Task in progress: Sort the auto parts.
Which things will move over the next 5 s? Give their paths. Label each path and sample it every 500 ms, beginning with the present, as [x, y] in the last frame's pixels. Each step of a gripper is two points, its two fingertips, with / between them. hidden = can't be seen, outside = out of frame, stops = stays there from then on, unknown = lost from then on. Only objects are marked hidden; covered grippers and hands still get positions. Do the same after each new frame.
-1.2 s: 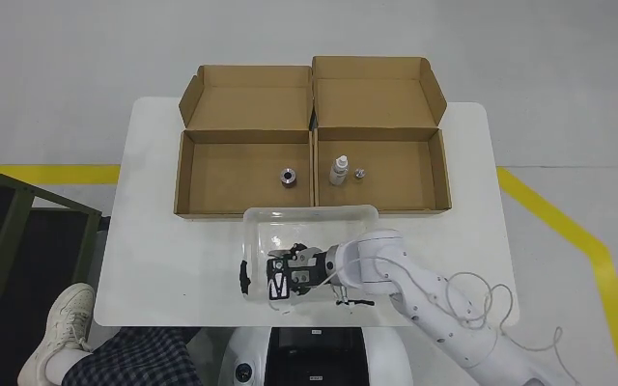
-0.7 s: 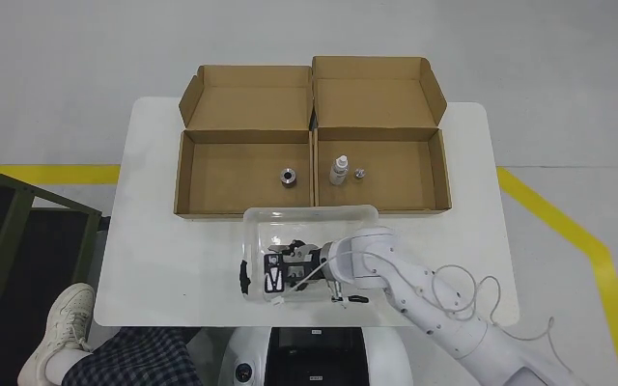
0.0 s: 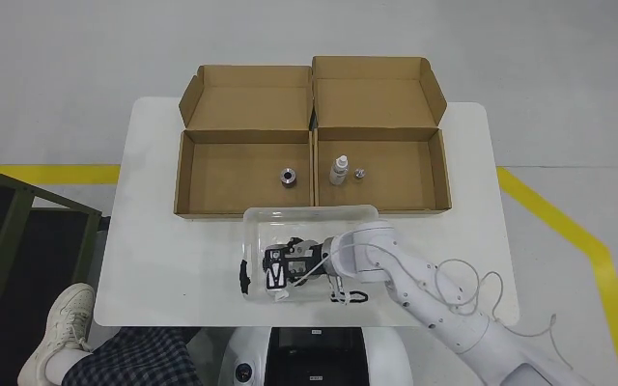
black cylindrical bushing: [274, 264] [277, 252] [286, 221] [296, 192] [300, 186] [298, 183] [283, 180] [268, 177] [259, 177] [260, 179] [264, 182]
robot's right gripper: [273, 279]/[271, 252] [274, 270]/[274, 241] [277, 236]/[281, 202] [286, 212]/[294, 175] [289, 207]/[298, 168] [285, 209]/[294, 171] [269, 205]/[275, 175] [256, 193]/[263, 167] [252, 191]/[258, 167] [255, 194]/[261, 172] [256, 194]/[262, 172]

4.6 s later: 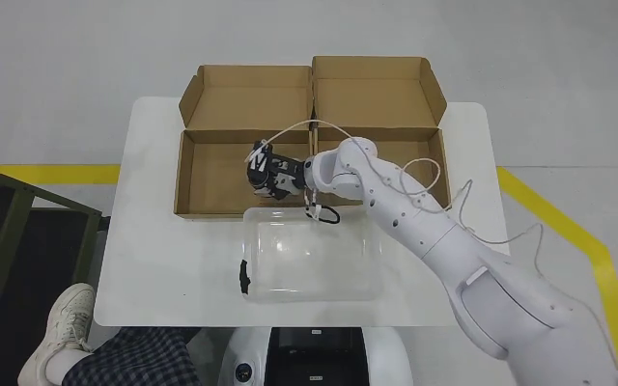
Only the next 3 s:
robot's right gripper: [256, 193]/[262, 171] [257, 193]/[262, 172] [252, 196]/[260, 163] [245, 192]/[255, 146] [279, 195]/[299, 128] [349, 189]/[388, 129] [421, 195]/[474, 147]

